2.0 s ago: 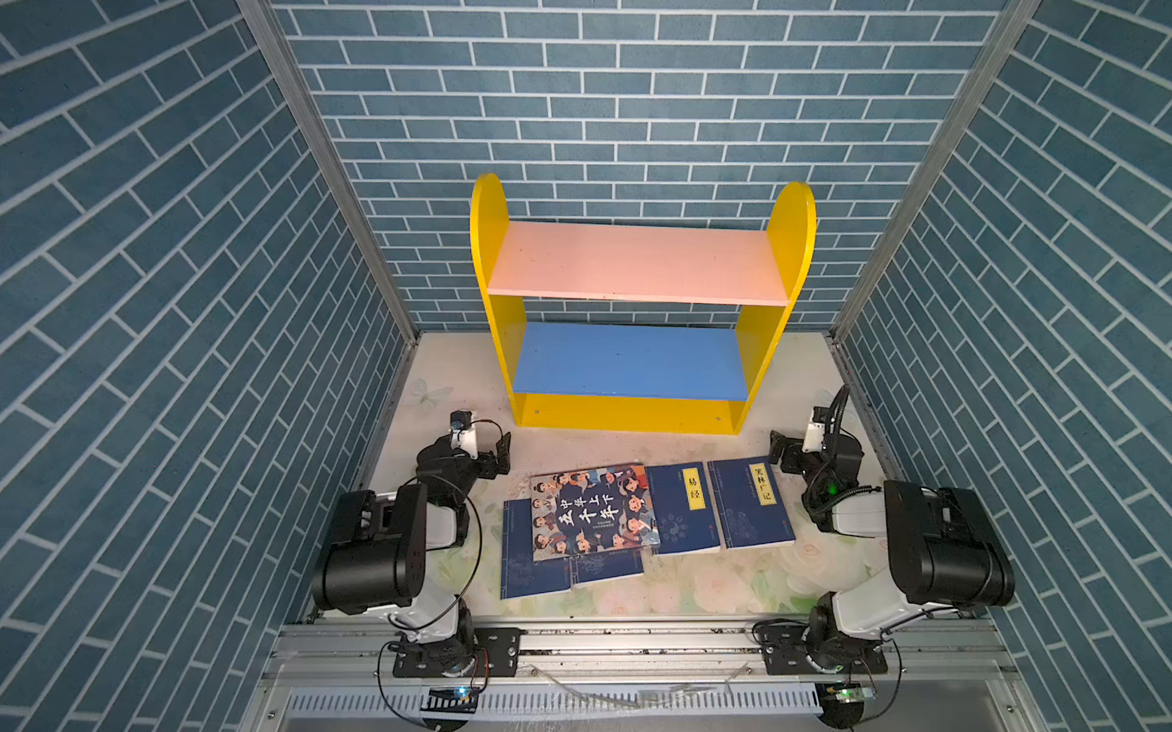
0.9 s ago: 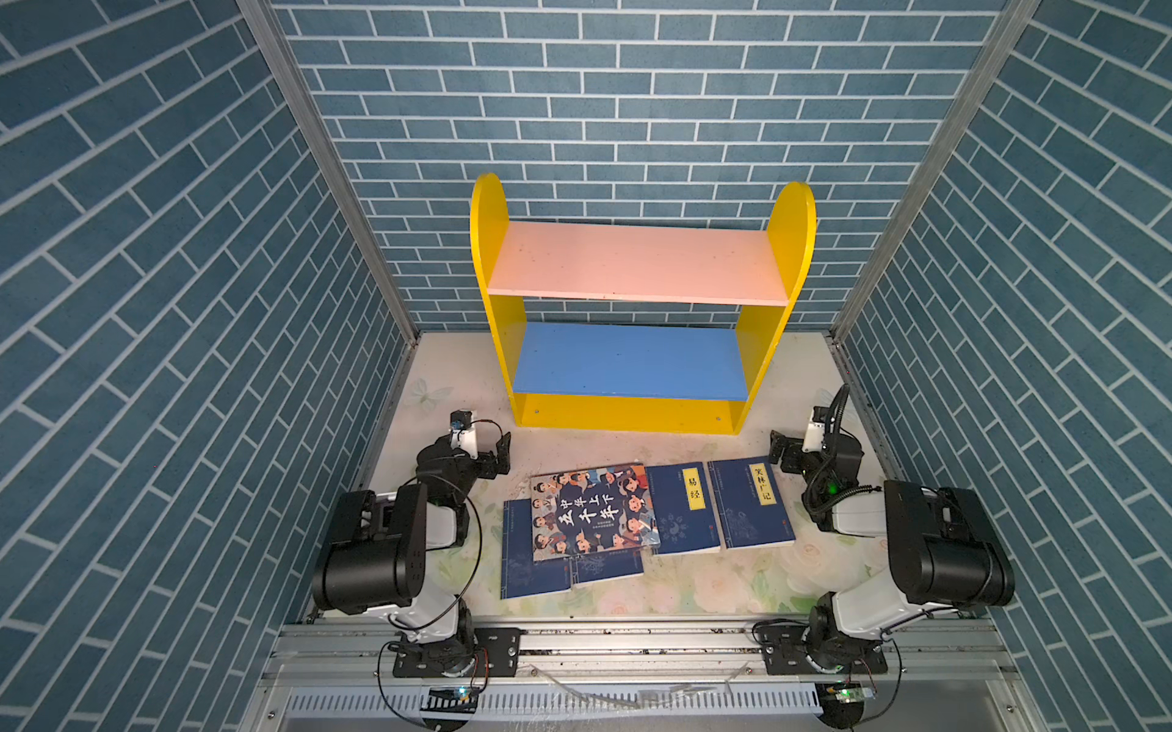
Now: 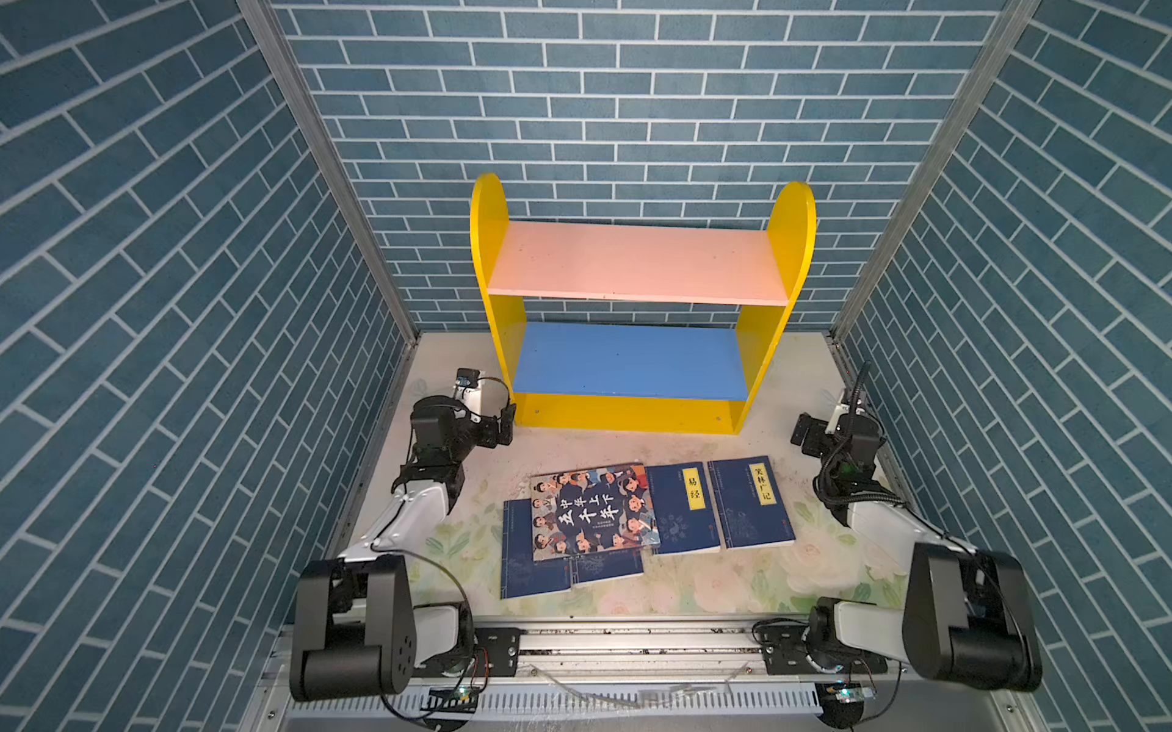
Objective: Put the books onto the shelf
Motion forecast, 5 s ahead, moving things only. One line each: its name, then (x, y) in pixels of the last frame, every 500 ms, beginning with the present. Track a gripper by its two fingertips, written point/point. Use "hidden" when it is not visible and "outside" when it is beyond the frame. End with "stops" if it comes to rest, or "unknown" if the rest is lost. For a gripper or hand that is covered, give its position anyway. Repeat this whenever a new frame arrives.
illustrated book with cartoon figures: (593, 511) (593, 511) (593, 511) (596, 510) (599, 509) (603, 508) (603, 501) (606, 500) stops
robot's left gripper: (472, 397)/(515, 406) (483, 431)/(523, 429) (504, 487)/(538, 469) (527, 507)/(558, 489) (537, 517)/(566, 502) (547, 519)/(570, 508) (549, 521)/(576, 512) (551, 526)/(579, 516) (549, 523)/(578, 516) (556, 521)/(582, 513) (561, 518)/(583, 509)
robot's right gripper: (804, 416)/(851, 427) (806, 424)/(856, 443) (741, 467)/(777, 480) (678, 510)/(705, 517) (648, 528)/(674, 536) (641, 535)/(666, 547) (642, 526)/(668, 538) (661, 520)/(691, 530) (664, 514)/(692, 526) (652, 513)/(676, 526) (649, 507)/(666, 521)

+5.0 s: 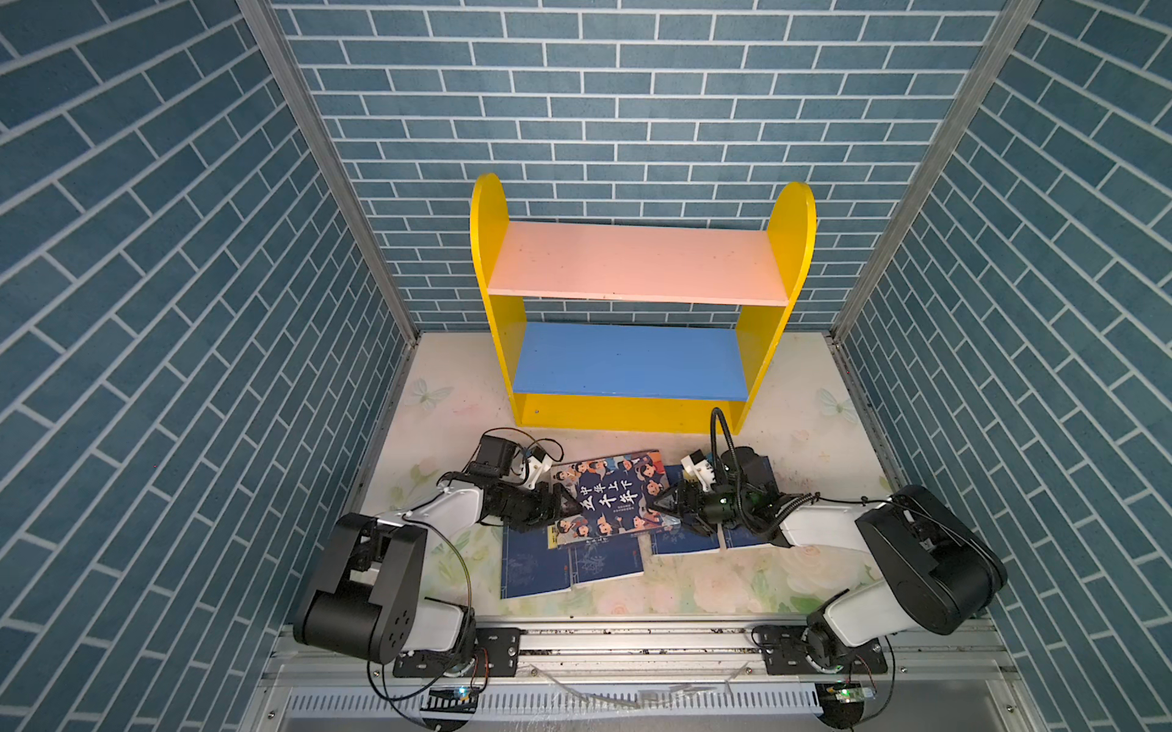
illustrated book with cartoon figures: (612, 496) (615, 495) (615, 493) (615, 488) (615, 485) (613, 479) (611, 458) (610, 436) (609, 419) (592, 358) (579, 292)
robot's left gripper: (561, 518)/(583, 509) (563, 518)/(588, 508) (569, 521)/(591, 510) (568, 527)/(592, 516) (558, 512)/(583, 502) (543, 496)/(567, 483) (540, 484)/(561, 468) (536, 439)/(549, 431) (483, 405)/(509, 396) (478, 414)/(504, 402) (482, 405)/(505, 396)
robot's right gripper: (649, 507)/(666, 521) (657, 515)/(665, 522) (655, 502)/(661, 510) (654, 496)/(657, 501) (656, 488)/(659, 494) (656, 479)/(658, 485) (656, 457)/(658, 463) (663, 440)/(664, 445) (664, 416)/(665, 421) (660, 357)/(660, 361) (641, 290)/(642, 297)

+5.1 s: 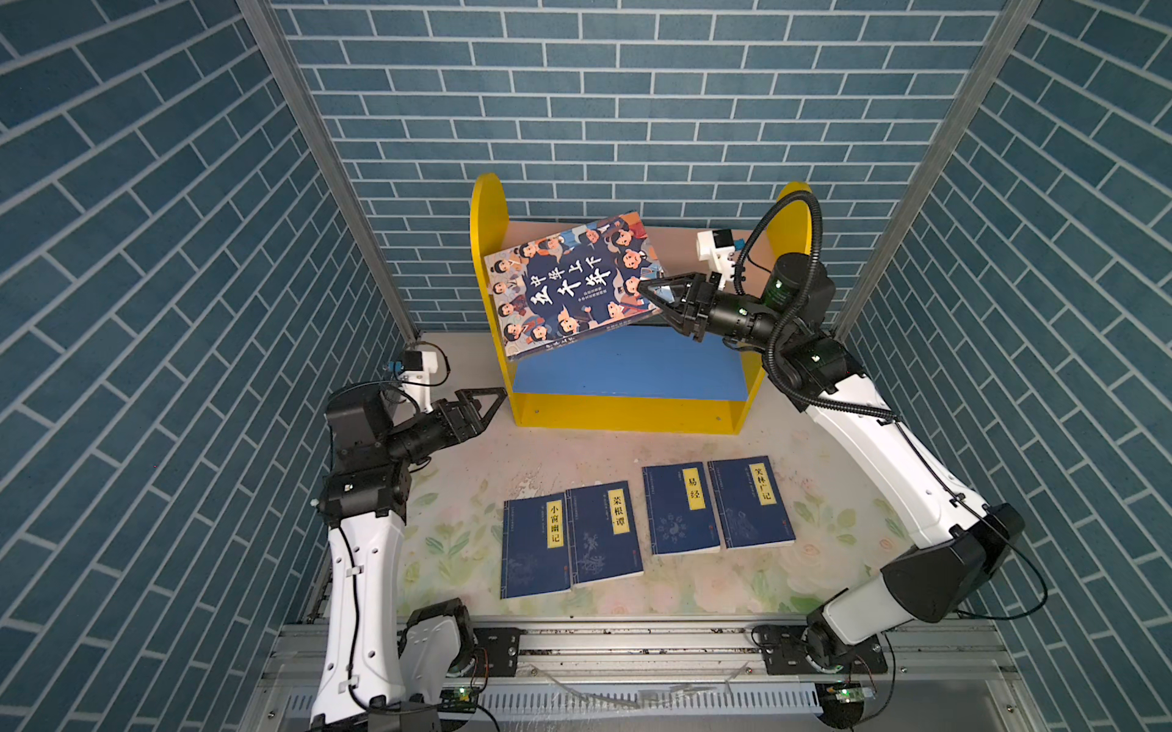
illustrated book with cartoon figures: (577, 284) (588, 259) (588, 251) (593, 258) (597, 262) (599, 264) (597, 265) (595, 267) (592, 267) (577, 264) (569, 260)
robot's left gripper: (481, 401)/(504, 392) (478, 371)/(500, 365) (481, 352)/(503, 344) (485, 324)/(507, 313) (504, 298)/(526, 286) (509, 293)/(531, 280) (506, 305)/(530, 292) (512, 313)/(533, 301) (514, 312)/(536, 304) (515, 314)/(539, 310) (516, 301)/(539, 295)
robot's right gripper: (640, 285)/(641, 291) (636, 258)/(639, 266) (637, 251)/(640, 260) (639, 248)/(647, 268) (633, 250)/(652, 282) (633, 261)/(660, 287) (637, 268)/(671, 288) (639, 268)/(673, 282) (635, 269)/(666, 282) (622, 267)/(651, 279) (613, 264)/(640, 275)

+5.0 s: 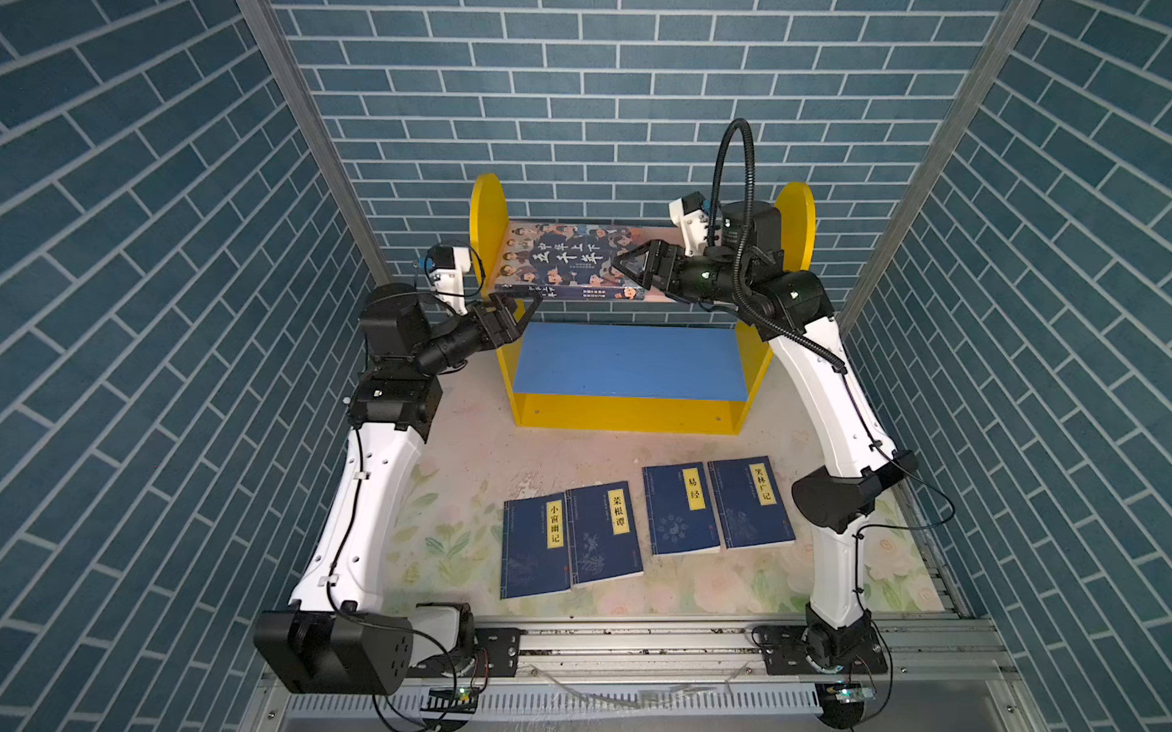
robot's left gripper: (516, 301)/(539, 295) (509, 291)/(533, 285) stops
robot's right gripper: (613, 264)/(640, 275) (606, 260)/(633, 271) (605, 258)/(631, 270) (606, 258)/(632, 270) (606, 258)/(632, 270) (606, 258)/(632, 269) (605, 257)/(631, 268) (604, 251)/(629, 262) (619, 248)/(646, 255) (627, 303)/(647, 298) (630, 302)/(644, 298)

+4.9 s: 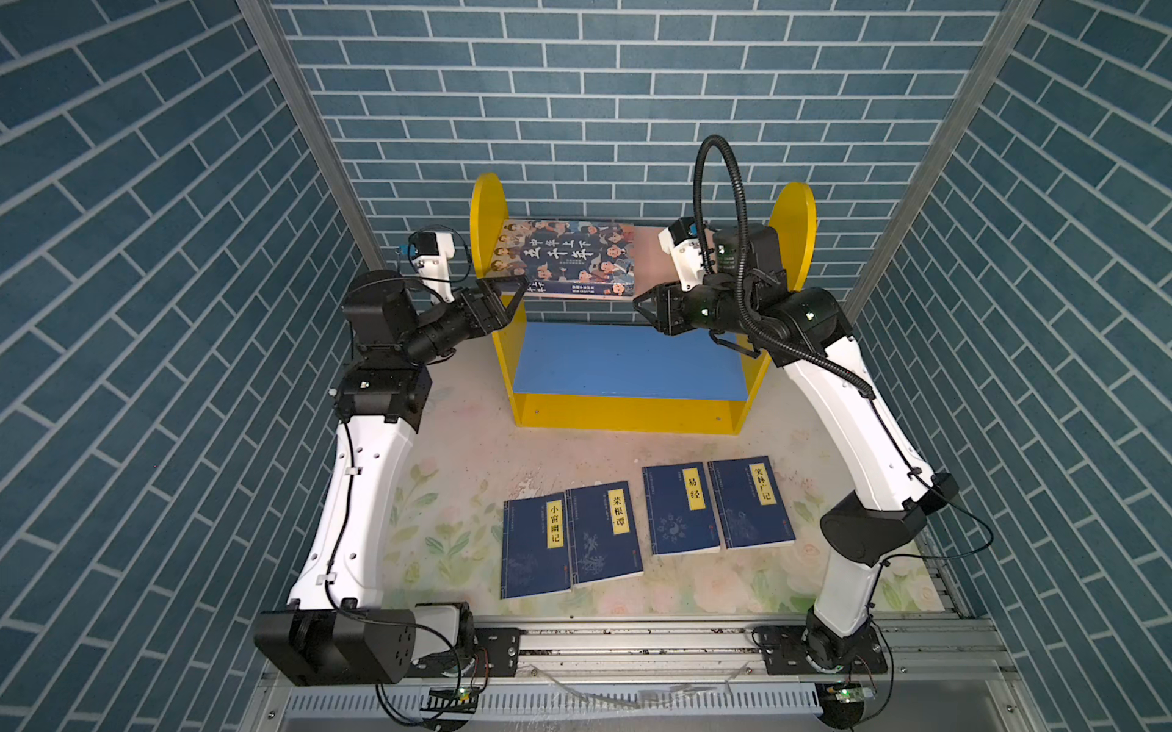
robot's left gripper: (499, 287)/(524, 280) (501, 290)/(526, 282) (503, 290)/(528, 281) (503, 286)/(528, 277) (497, 279)/(523, 272) (481, 276)/(508, 268) (481, 276)/(508, 269) (493, 347)/(523, 349) (523, 451)/(548, 443) (568, 467)/(592, 472) (594, 472)/(615, 482)
robot's right gripper: (633, 304)/(649, 300) (628, 296)/(639, 293) (627, 292)/(637, 289) (625, 292)/(633, 289) (626, 291)/(632, 289) (624, 290)/(630, 288) (616, 292)/(638, 283) (661, 299)/(687, 286) (666, 486)/(686, 473) (685, 516)/(711, 513) (705, 502)/(730, 507)

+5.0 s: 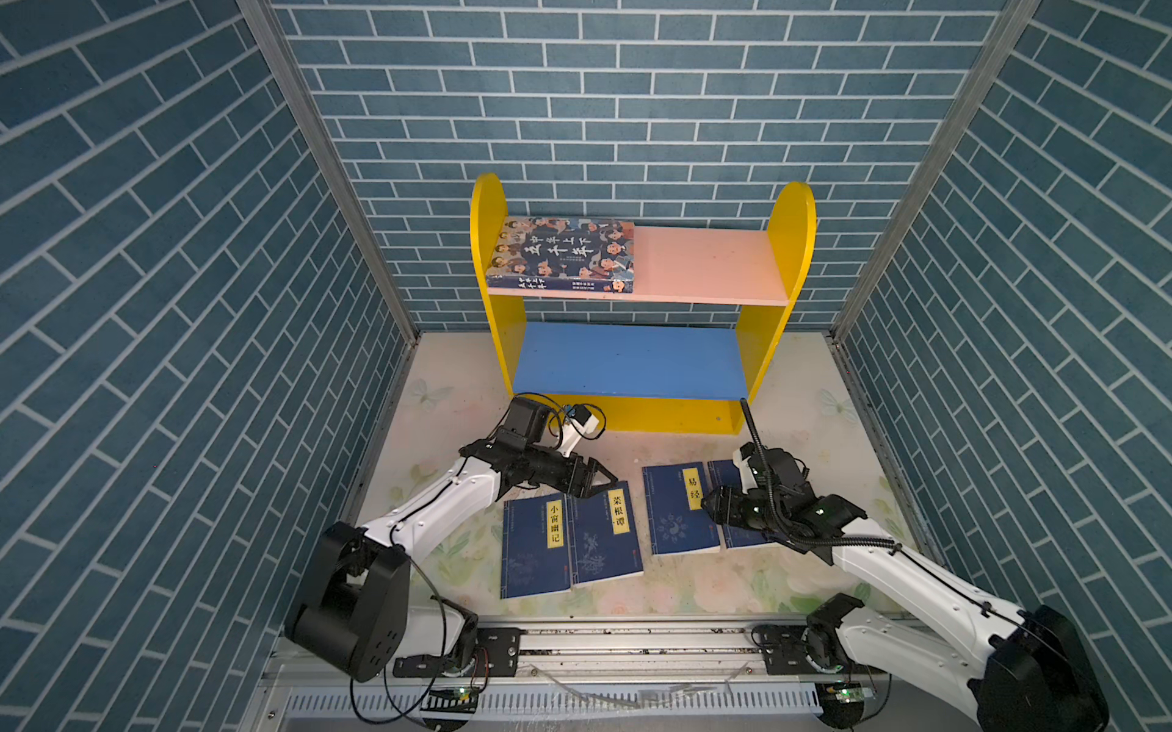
blue book with yellow label: (681, 509) (681, 509) (681, 509) (681, 509) (681, 501) (679, 501) (678, 499) (671, 494) (666, 491) (657, 474) (638, 439)
robot's left gripper: (596, 473)/(617, 482) (638, 488)/(659, 494) (644, 496)/(668, 501) (647, 501)/(671, 507) (650, 500)/(674, 506) (649, 495)/(673, 505) (632, 472)/(656, 486) (631, 475)/(654, 483) (652, 476)/(656, 476) (644, 465)/(646, 465) (615, 420)/(617, 420)
robot's right gripper: (703, 504)/(728, 509) (696, 504)/(720, 508) (700, 512)/(724, 517) (693, 518)/(717, 522) (689, 513)/(705, 517) (696, 516)/(699, 517) (698, 511)/(700, 513) (690, 507)/(692, 508) (684, 507)/(686, 508) (681, 496)/(695, 502) (686, 477)/(695, 488)

